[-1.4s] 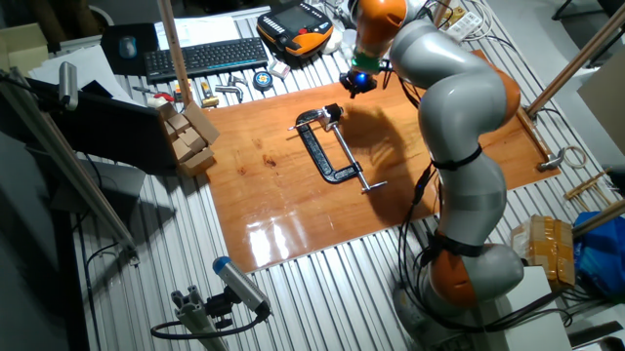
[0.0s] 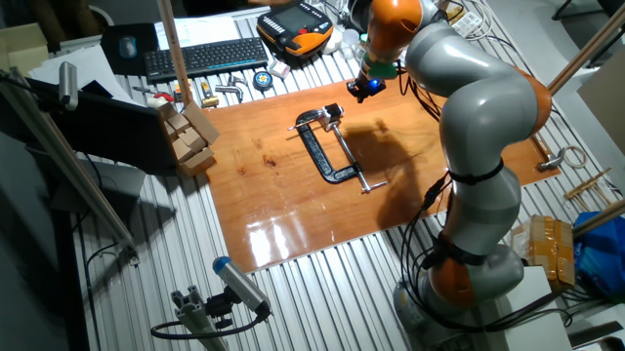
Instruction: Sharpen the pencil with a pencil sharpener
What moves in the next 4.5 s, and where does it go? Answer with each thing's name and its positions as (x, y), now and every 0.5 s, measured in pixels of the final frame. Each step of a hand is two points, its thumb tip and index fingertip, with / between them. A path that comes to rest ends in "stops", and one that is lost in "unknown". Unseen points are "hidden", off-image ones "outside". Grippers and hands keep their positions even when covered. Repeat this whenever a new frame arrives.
human hand: outside outside outside outside outside outside outside outside (244, 17)/(238, 29) (243, 33)/(248, 46)

